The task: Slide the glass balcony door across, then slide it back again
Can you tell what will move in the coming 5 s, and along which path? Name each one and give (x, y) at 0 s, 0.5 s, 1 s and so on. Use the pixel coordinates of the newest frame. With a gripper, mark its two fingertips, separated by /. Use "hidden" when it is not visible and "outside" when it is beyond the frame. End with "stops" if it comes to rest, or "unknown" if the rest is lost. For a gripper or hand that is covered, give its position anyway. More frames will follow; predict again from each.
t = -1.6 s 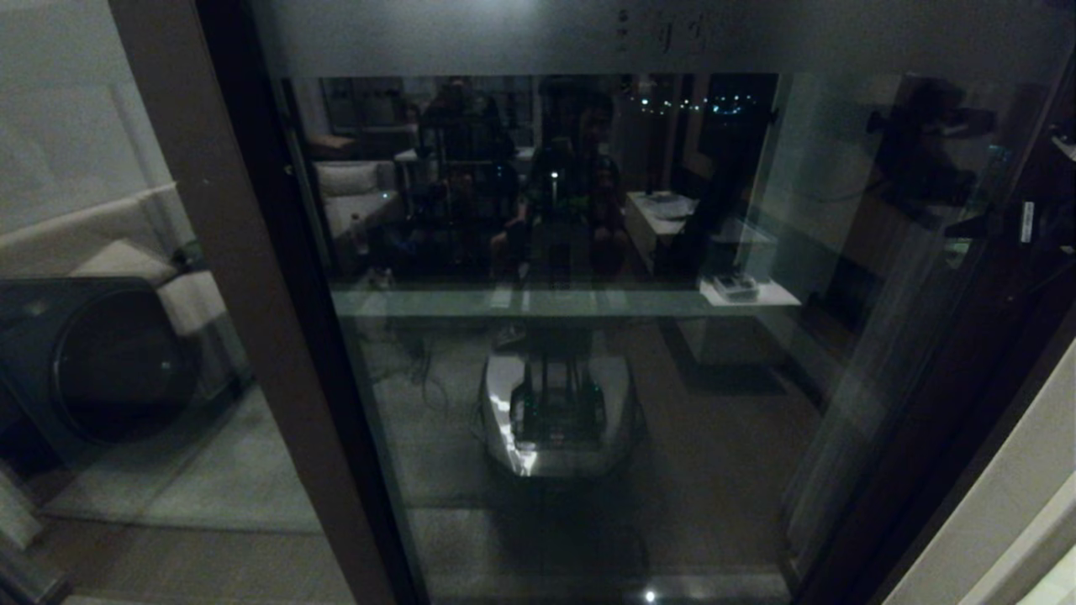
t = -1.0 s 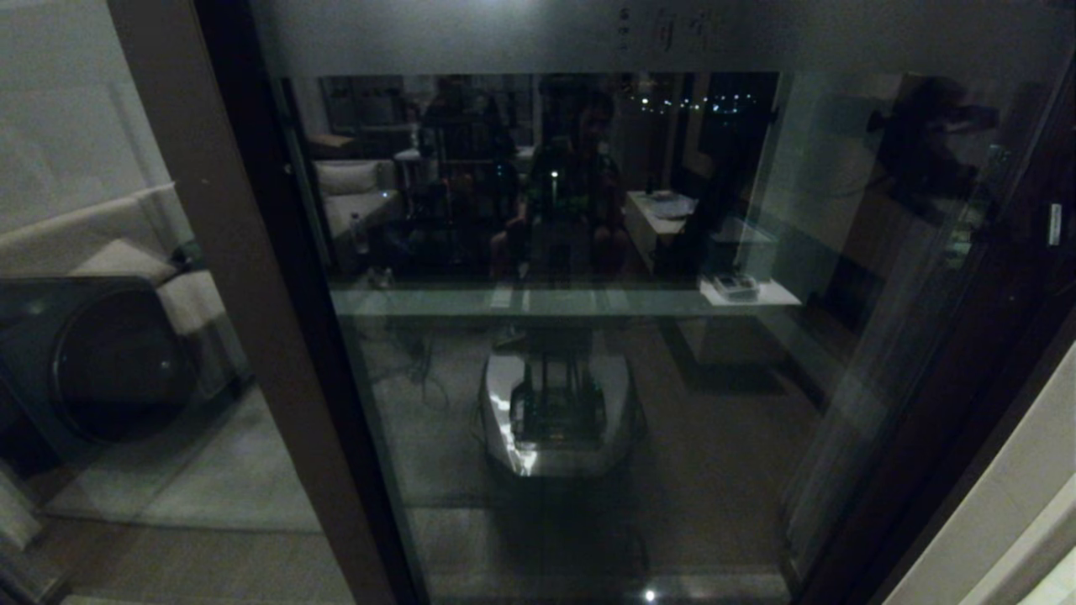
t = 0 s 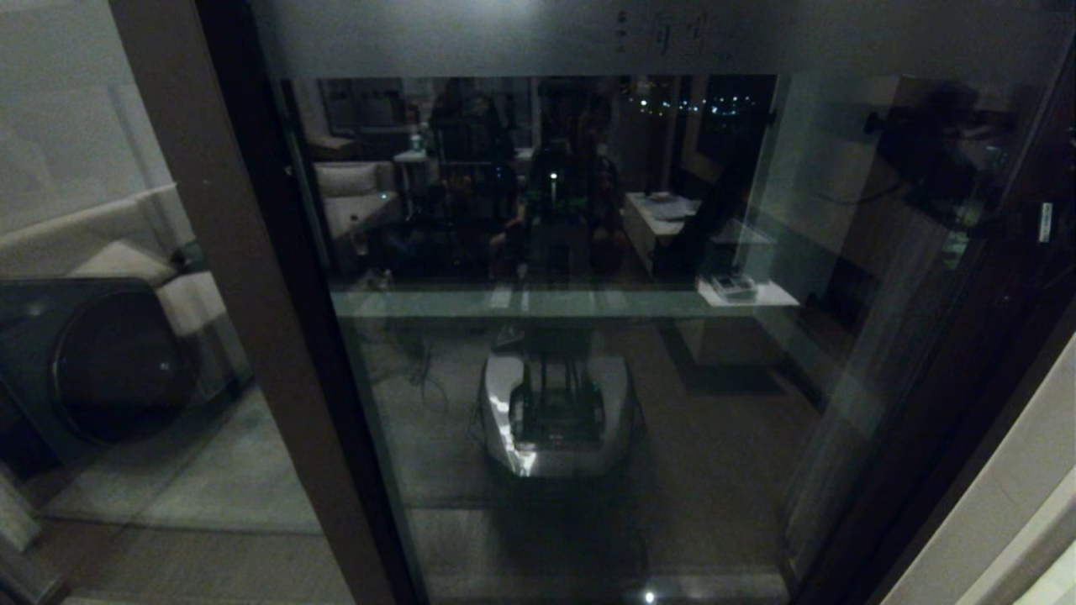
sliding glass door: (639, 282) (639, 282) (638, 282) (636, 282) (629, 282) (615, 282) stops
right gripper: (1010, 220)/(1010, 230) (1008, 218)/(1008, 228) (1007, 216)/(1007, 226) (1006, 215)/(1006, 225) (999, 217)/(999, 227) (981, 218)/(981, 228) (965, 220)/(965, 231) (955, 220)/(955, 230) outside outside outside

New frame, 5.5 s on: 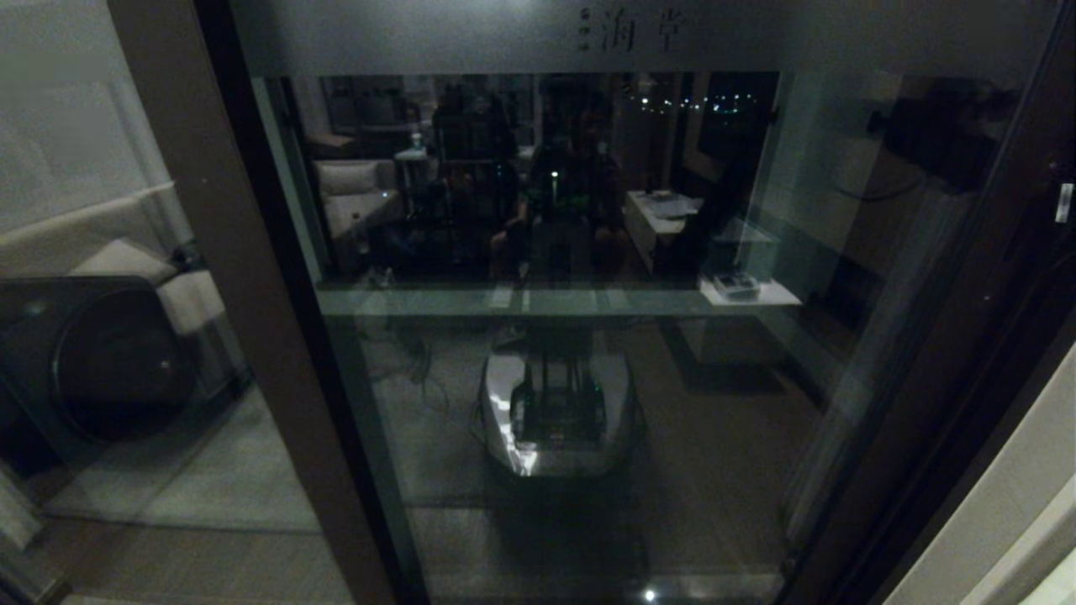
sliding glass door: (610, 282) (608, 282) (603, 282) (592, 282) (574, 282) (557, 282) (549, 282) (543, 282) (522, 282) (489, 282) (464, 282)
right gripper: (1026, 202)/(1026, 212) (1019, 204)/(1019, 215) (1014, 205)/(1014, 215) (1003, 205)/(1003, 215) (987, 203)/(987, 213) (976, 190)/(976, 200) (964, 188)/(964, 198) (960, 189)/(960, 200) (940, 188)/(940, 199) (907, 186)/(907, 196) (882, 186)/(882, 196)

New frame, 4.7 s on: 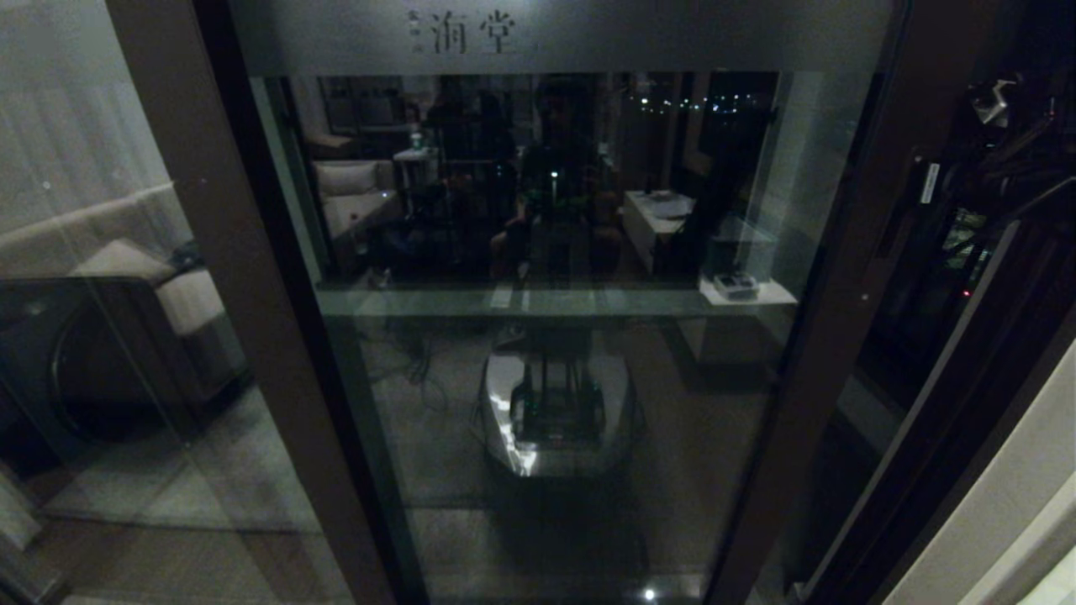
sliding glass door: (477, 282) (459, 282) (452, 282) (438, 282) (419, 284) (408, 284) (400, 284) (387, 284) (379, 284) (369, 286) (348, 286)
right gripper: (896, 185)/(896, 195) (875, 187)/(875, 197) (868, 188)/(868, 198) (852, 191)/(852, 201) (832, 199)/(832, 209) (821, 201)/(821, 211) (813, 202)/(813, 212) (798, 206)/(798, 216) (787, 209)/(787, 219) (775, 211)/(775, 221) (752, 215)/(752, 225)

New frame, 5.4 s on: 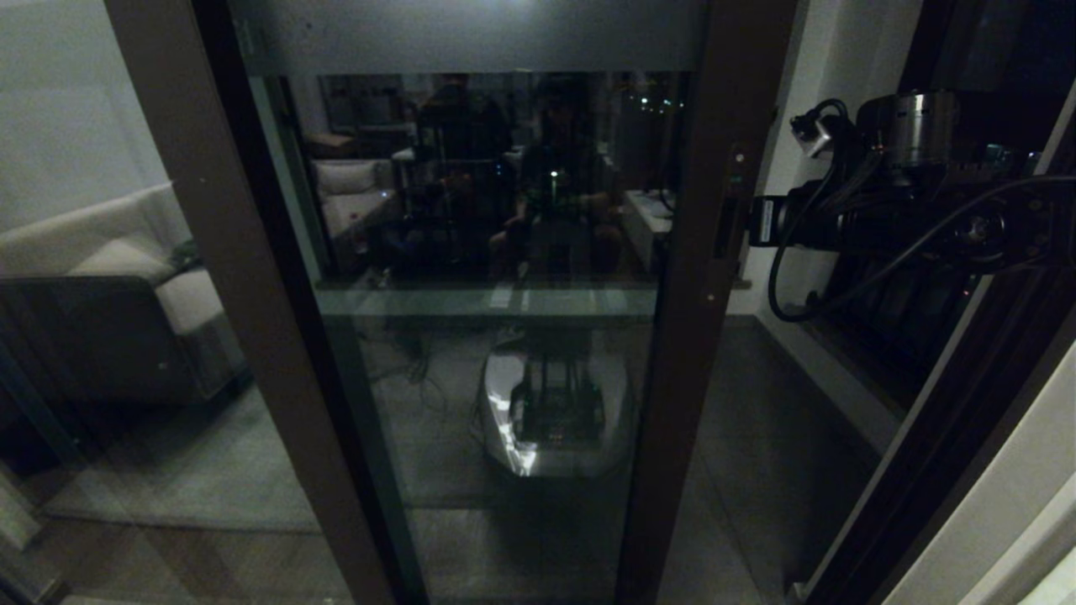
sliding glass door: (336, 286) (328, 287) (319, 287) (305, 287) (297, 287) (289, 289) (280, 289) (270, 289) (261, 289) (250, 291) (243, 291)
right gripper: (736, 218)/(736, 229) (723, 221)/(723, 231) (710, 223)/(710, 234) (686, 226)/(686, 236) (672, 225)/(672, 236) (656, 227)/(656, 237) (636, 230)/(636, 240) (616, 235)/(616, 245) (595, 239)/(595, 249) (571, 245)/(571, 255) (551, 252)/(551, 262)

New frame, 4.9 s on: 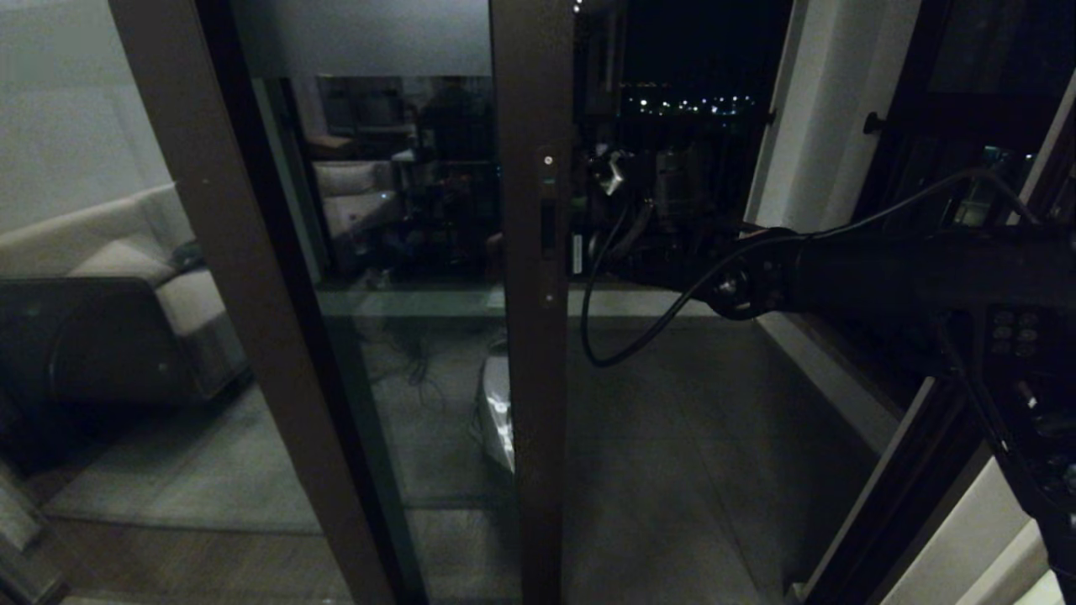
right gripper: (555, 249)/(555, 259) (542, 261)/(542, 271) (617, 254)/(617, 265) (698, 245)/(698, 257) outside outside outside outside outside outside outside
left gripper: outside outside outside outside outside outside outside outside outside (351, 149)/(355, 164) (560, 194)/(561, 205)

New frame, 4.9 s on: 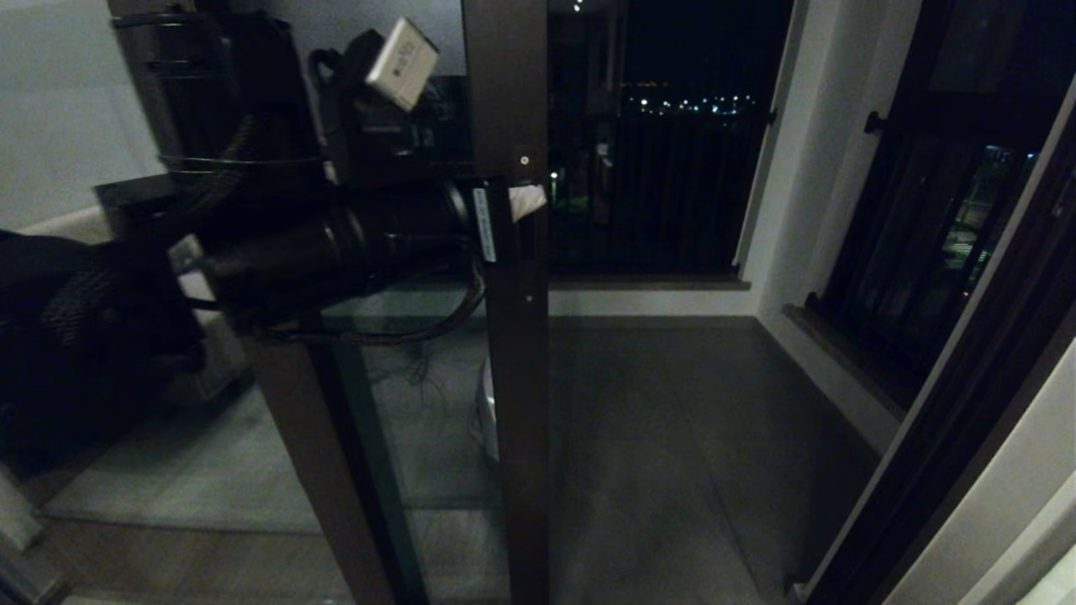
sliding glass door: (235, 291) (235, 291) (235, 291) (234, 291) (233, 291) (227, 292) (220, 292) (212, 293) (202, 294) (191, 295) (178, 296)
left gripper: (543, 190)/(545, 202) (606, 204)/(606, 213) (599, 210)/(599, 219) (586, 215)/(586, 225) (573, 221)/(573, 231) (561, 228)/(561, 238) (547, 230)/(547, 240) (529, 231)/(529, 241) (510, 232)/(510, 242) (488, 232)/(488, 242) (464, 233)/(464, 243)

